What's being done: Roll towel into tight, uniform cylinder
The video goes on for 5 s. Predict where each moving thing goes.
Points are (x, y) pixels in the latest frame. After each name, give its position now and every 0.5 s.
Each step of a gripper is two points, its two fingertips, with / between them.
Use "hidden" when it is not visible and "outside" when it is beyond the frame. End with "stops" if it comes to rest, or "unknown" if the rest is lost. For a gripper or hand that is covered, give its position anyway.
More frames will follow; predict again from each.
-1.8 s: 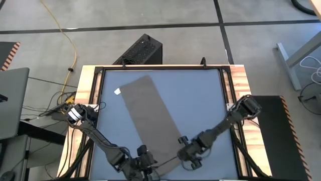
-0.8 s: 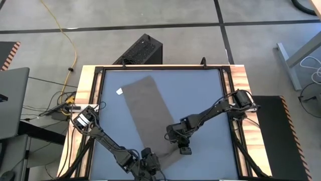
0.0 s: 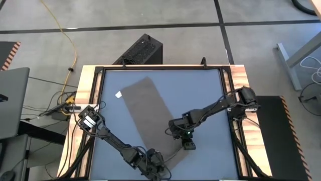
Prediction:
robot's left gripper: (160, 169)/(160, 169) (160, 168)/(160, 168) (160, 169)/(160, 169) (161, 170)/(161, 170) (161, 171)/(161, 171) (160, 169)/(160, 169) (164, 170)/(164, 175) (166, 167)/(165, 175) (161, 162)/(161, 170) (159, 164)/(160, 167) (161, 172)/(161, 173)
robot's right gripper: (184, 151)/(183, 147) (187, 156)/(184, 150) (186, 158)/(184, 152) (188, 154)/(186, 149) (189, 155)/(189, 154) (187, 151)/(187, 150) (184, 146)/(184, 145) (184, 147)/(184, 146) (184, 147)/(184, 146) stops

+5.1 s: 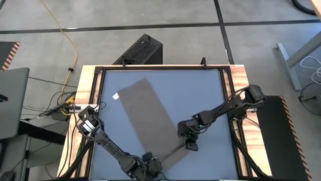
grey folded towel with white tag: (151, 125) (151, 125) (151, 125) (151, 125) (153, 128) (153, 127) (154, 127) (154, 127) (155, 129) (158, 130) (158, 129)
robot's left gripper: (160, 173)/(160, 174) (160, 171)/(160, 172) (160, 172)/(160, 172) (160, 174)/(160, 174) (159, 176)/(160, 176) (156, 173)/(157, 177) (163, 165)/(164, 170) (166, 167)/(166, 172) (164, 172)/(165, 177) (168, 168)/(168, 174) (164, 165)/(164, 170)
robot's right gripper: (186, 150)/(186, 147) (191, 156)/(187, 150) (187, 156)/(185, 151) (187, 156)/(187, 155) (187, 156)/(187, 156) (186, 156)/(186, 156) (189, 156)/(189, 155) (190, 152)/(190, 152) (188, 149)/(188, 148) (195, 155)/(195, 155) (194, 155)/(194, 154)

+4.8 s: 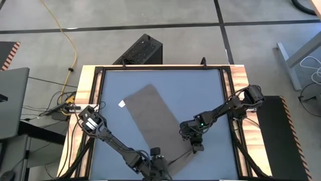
robot's left gripper: (167, 165)/(167, 170) (161, 171)/(161, 176) (158, 173)/(158, 178) (153, 165)/(153, 170) (164, 158)/(165, 164) (164, 153)/(166, 162) (164, 160)/(165, 166) (166, 169)/(166, 169) (164, 171)/(164, 171) (159, 172)/(159, 172) (154, 163)/(154, 163)
robot's right gripper: (194, 154)/(194, 154) (191, 153)/(191, 153) (188, 146)/(188, 146) (186, 145)/(186, 145) (185, 145)/(185, 145) (185, 145)/(185, 145) (186, 145)/(186, 145) (187, 149)/(187, 148) (188, 146)/(188, 145) (161, 126)/(161, 125) (164, 109)/(164, 108)

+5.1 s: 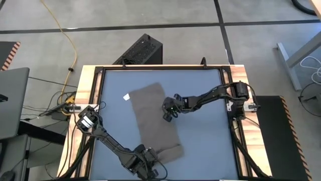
grey folded towel with white tag: (155, 124) (154, 127) (156, 127) (161, 124) stops
robot's right gripper: (164, 107)/(165, 107) (158, 105)/(158, 105) (164, 104)/(165, 104) (173, 95)/(173, 94) (180, 131)/(180, 131) (182, 158)/(182, 157) (179, 159)/(179, 158) (179, 158)/(179, 157) (178, 157)/(178, 156) (178, 157)/(178, 156) (178, 160)/(177, 159)

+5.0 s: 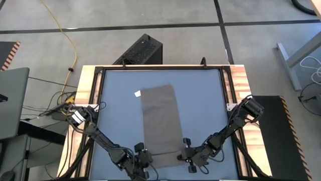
robot's left gripper: (153, 162)/(153, 162) (153, 161)/(153, 162) (153, 162)/(153, 167) (153, 171)/(151, 177) (151, 167)/(149, 173) (150, 164)/(149, 170) (149, 163)/(149, 164) (147, 174)/(147, 174) (144, 169)/(144, 169) (143, 167)/(144, 169) (144, 160)/(144, 161)
robot's right gripper: (178, 160)/(177, 159) (186, 168)/(185, 166) (187, 169)/(184, 163) (189, 171)/(185, 163) (185, 166)/(182, 159) (184, 163)/(182, 158) (185, 161)/(185, 161) (185, 165)/(185, 165) (183, 160)/(183, 160) (183, 154)/(183, 153) (183, 153)/(183, 153)

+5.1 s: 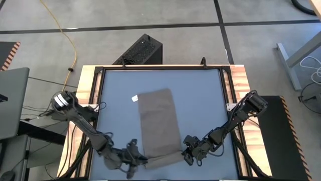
grey folded towel with white tag: (159, 129) (159, 129) (159, 128) (159, 128) (159, 128) (159, 128) (159, 128) (159, 128) (161, 128) (166, 129) (167, 130)
robot's left gripper: (148, 160)/(148, 162) (162, 165)/(162, 167) (157, 161)/(157, 163) (154, 159)/(154, 161) (154, 159)/(154, 160) (154, 158)/(154, 160) (153, 159)/(154, 160) (153, 159)/(154, 161) (155, 162)/(155, 163) (156, 155)/(156, 157) (156, 162)/(155, 167)
robot's right gripper: (183, 153)/(183, 153) (182, 152)/(183, 152) (182, 152)/(183, 152) (183, 154)/(183, 153) (184, 158)/(184, 156) (183, 167)/(180, 160) (180, 162)/(178, 154) (178, 159)/(176, 151) (181, 159)/(181, 158) (182, 163)/(182, 161) (182, 162)/(182, 161)

